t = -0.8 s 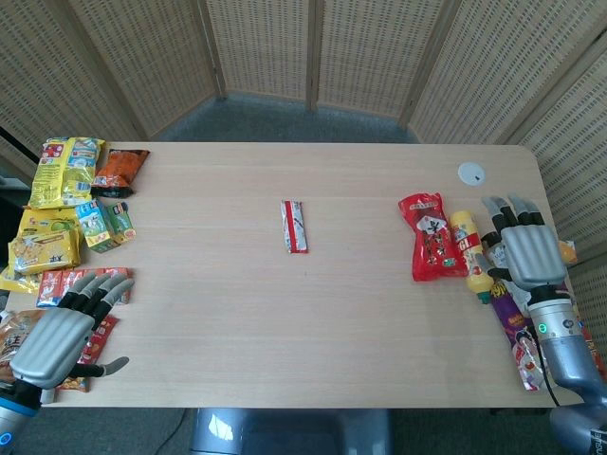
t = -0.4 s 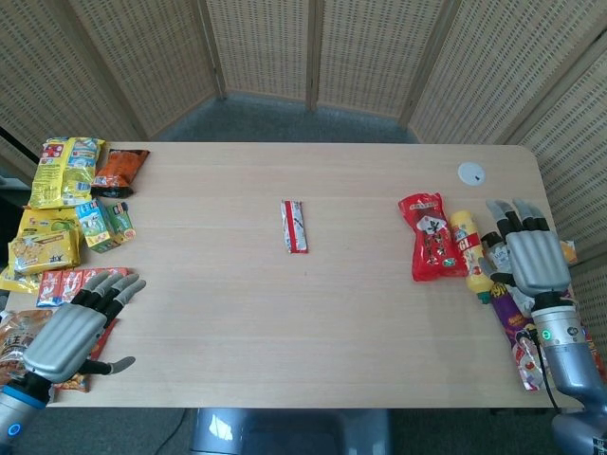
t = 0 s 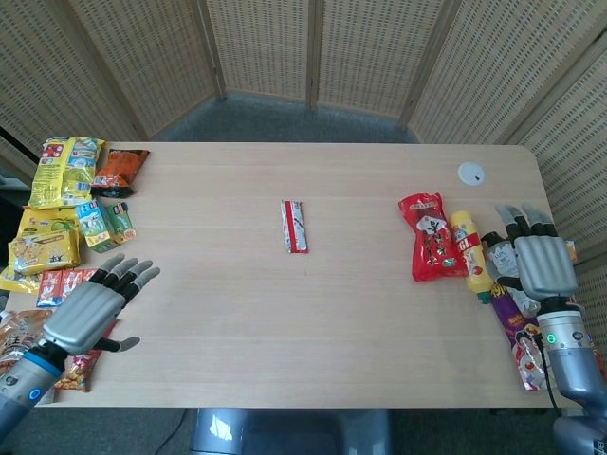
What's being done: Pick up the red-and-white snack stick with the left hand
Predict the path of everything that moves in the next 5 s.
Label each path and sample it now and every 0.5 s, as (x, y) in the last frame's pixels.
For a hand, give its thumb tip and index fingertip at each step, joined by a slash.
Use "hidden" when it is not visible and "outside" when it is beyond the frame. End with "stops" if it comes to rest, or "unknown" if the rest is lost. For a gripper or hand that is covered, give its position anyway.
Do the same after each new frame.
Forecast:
red-and-white snack stick: (294, 227) (294, 227) (294, 227) (294, 227) (294, 227) (294, 227) (292, 235) (286, 257) (283, 269) stops
left robot hand: (139, 339)/(159, 270) (167, 310)/(192, 250) (207, 290)/(230, 235) (250, 277)/(268, 227) (278, 271)/(292, 225) (292, 275)/(307, 231) (291, 289)/(309, 245) (275, 318)/(300, 272) (252, 333)/(279, 282) (258, 316)/(281, 267) (292, 303)/(309, 257)
right robot hand: (487, 263)/(498, 206) (495, 265)/(507, 207) (508, 268)/(523, 207) (516, 265)/(531, 202) (530, 261)/(547, 198) (537, 259)/(555, 197) (534, 259)/(553, 196) (530, 259)/(550, 195) (525, 263)/(545, 197) (528, 265)/(549, 201) (542, 268)/(565, 205)

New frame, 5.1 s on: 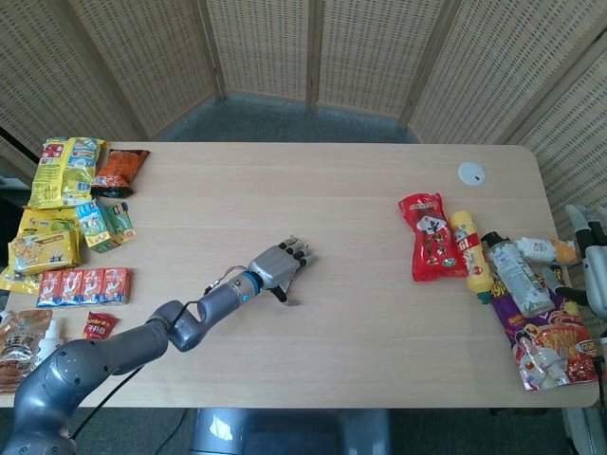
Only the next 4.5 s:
red-and-white snack stick: (283, 269) (278, 273) (277, 272) (277, 272) (277, 272) (279, 273) (276, 275) (276, 268) (251, 240) (225, 235)
left robot hand: (300, 302)/(316, 257) (272, 311)/(292, 264) (227, 319)/(261, 271) (235, 297)/(280, 264) (264, 285)/(298, 261) (272, 283)/(302, 265) (270, 278)/(289, 266) (266, 271)/(281, 257) (238, 246)/(249, 229) (210, 245)/(220, 224)
right robot hand: (545, 268)/(569, 206) (540, 270)/(563, 207) (530, 274)/(551, 209) (544, 274)/(569, 210) (554, 274)/(583, 211) (552, 275)/(582, 211) (547, 275)/(576, 211) (536, 275)/(561, 210) (530, 276)/(552, 213) (527, 277)/(547, 215)

